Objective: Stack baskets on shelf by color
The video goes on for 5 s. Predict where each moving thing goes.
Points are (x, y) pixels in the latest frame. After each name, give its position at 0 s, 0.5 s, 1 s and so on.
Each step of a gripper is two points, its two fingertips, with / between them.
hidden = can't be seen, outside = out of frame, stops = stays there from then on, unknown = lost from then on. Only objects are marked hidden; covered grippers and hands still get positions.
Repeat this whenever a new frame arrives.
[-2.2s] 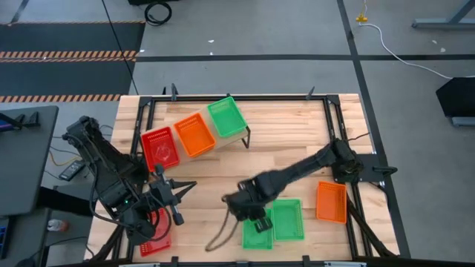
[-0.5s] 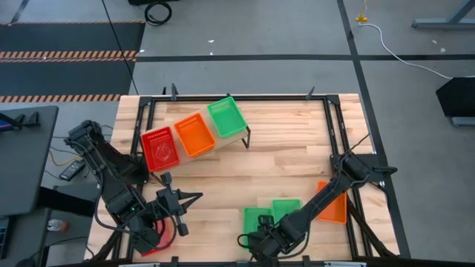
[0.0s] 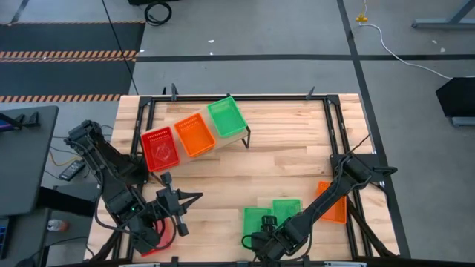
green plastic basket: (258, 228) (253, 214) (249, 196) (239, 178) (231, 155) (225, 125) (223, 111) (224, 116) (226, 119) stops
robot's right gripper: (262, 255)/(261, 240) (255, 234)/(255, 222) (256, 212)/(255, 205) (250, 196)/(250, 196) (238, 170)/(238, 170) (232, 133)/(232, 132) (235, 128)/(235, 127) (237, 131)/(236, 129) (237, 133)/(235, 128) (242, 152)/(240, 145) (262, 192)/(260, 185)

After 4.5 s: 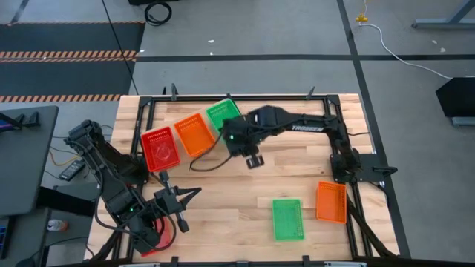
red plastic basket: (154, 232) (154, 232) (154, 232) (154, 232) (154, 232) (154, 232) (154, 231) (154, 230) (154, 227) (162, 202) (179, 173)
robot's left gripper: (201, 188)/(201, 189) (201, 189)/(202, 190) (203, 199)/(203, 201) (197, 226)/(197, 228) (159, 251)/(160, 252) outside (153, 262)/outside (155, 251)/(157, 259) (157, 246)/(158, 247) (168, 229)/(168, 229) (187, 199)/(187, 199)
robot's right gripper: (242, 152)/(240, 145) (262, 192)/(260, 185) (278, 216)/(276, 209) (278, 220)/(276, 212) (283, 221)/(281, 214) (282, 216)/(280, 209) stops

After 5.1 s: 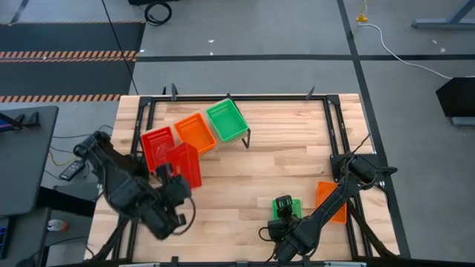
red plastic basket: (183, 168) (175, 160) (168, 152) (161, 144) (161, 148) stops
green plastic basket: (288, 220) (288, 220) (288, 220) (288, 220) (288, 220) (288, 220) (288, 220) (288, 220) (287, 220) (280, 208) (272, 194)
robot's left gripper: (189, 192)/(189, 192) (176, 171)/(176, 171) (170, 163)/(170, 163) (168, 163)/(168, 163) (167, 161)/(169, 166) (166, 160)/(170, 168) (197, 170)/(199, 177) (232, 179)/(233, 187) (256, 182)/(257, 190) (258, 182)/(259, 191) (239, 187)/(240, 196)
robot's right gripper: (280, 217)/(279, 211) (281, 218)/(279, 211) (280, 217)/(279, 210) (280, 217)/(279, 211) (280, 218)/(279, 211) (280, 218)/(279, 211) (281, 225)/(280, 217) (298, 248)/(298, 237) (292, 246)/(293, 231) (294, 240)/(294, 228) (294, 225)/(293, 224)

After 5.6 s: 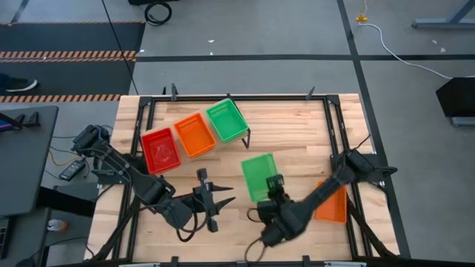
green plastic basket: (261, 177) (244, 137) (234, 119) (229, 115) (226, 113) (225, 117) stops
robot's left gripper: (233, 188)/(235, 197) (225, 188)/(228, 197) (225, 186)/(228, 194) (226, 183)/(230, 191) (226, 180)/(230, 188) (226, 182)/(229, 190) (226, 182)/(229, 190) (232, 185)/(234, 194) (250, 211)/(247, 221) (249, 219)/(245, 228) (251, 214)/(247, 223)
robot's right gripper: (271, 189)/(271, 189) (257, 148)/(257, 147) (237, 133)/(237, 133) (237, 128)/(237, 127) (238, 129)/(238, 128) (240, 130)/(238, 126) (241, 130)/(238, 122) (244, 135)/(243, 125) (274, 162)/(275, 153) (284, 189)/(288, 180) (299, 211)/(305, 203)

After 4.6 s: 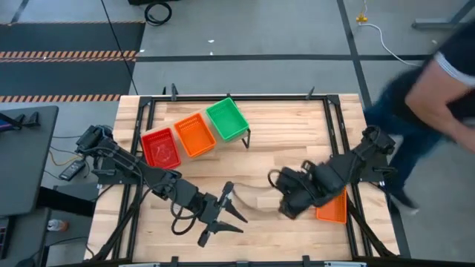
orange plastic basket: (331, 202) (331, 202) (331, 202) (331, 202) (331, 202) (331, 202) (331, 202) (324, 199) (287, 189) (253, 180) (243, 185)
robot's left gripper: (248, 220)/(244, 229) (252, 211)/(248, 220) (252, 212)/(247, 221) (249, 208)/(245, 217) (238, 216)/(234, 225) (235, 220)/(231, 229) (235, 219)/(232, 229) (235, 219)/(232, 229) (235, 218)/(232, 228) (236, 214)/(233, 224) (236, 214)/(233, 223)
robot's right gripper: (286, 195)/(291, 186) (301, 213)/(307, 205) (294, 214)/(300, 206) (301, 227)/(306, 219) (313, 229)/(316, 220) (329, 228)/(334, 216) (332, 226)/(337, 215) (316, 224)/(318, 217) (276, 206)/(276, 206) (244, 196)/(244, 196) (241, 204)/(240, 194)

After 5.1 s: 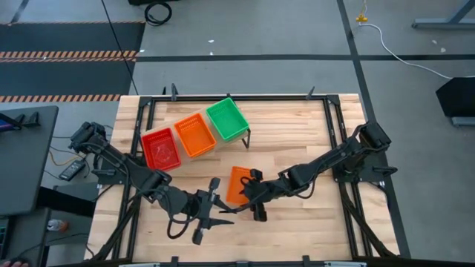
orange plastic basket: (240, 186) (242, 186) (242, 186) (242, 186) (242, 186) (242, 187) (245, 187) (248, 180) (249, 172) (246, 175) (220, 153)
robot's left gripper: (236, 214)/(234, 223) (247, 209)/(246, 218) (244, 197)/(243, 209) (241, 202)/(240, 214) (241, 198)/(240, 208) (240, 201)/(239, 206) (240, 204)/(240, 205) (248, 195)/(248, 195) (252, 192)/(253, 192) (249, 193)/(249, 194) (225, 174)/(225, 175)
robot's right gripper: (240, 206)/(240, 194) (286, 219)/(287, 208) (313, 227)/(313, 215) (314, 228)/(314, 215) (312, 226)/(312, 213) (311, 226)/(311, 213) (311, 226)/(311, 213) (311, 228)/(311, 215) (309, 231)/(309, 219) (310, 233)/(309, 220) (306, 238)/(305, 225)

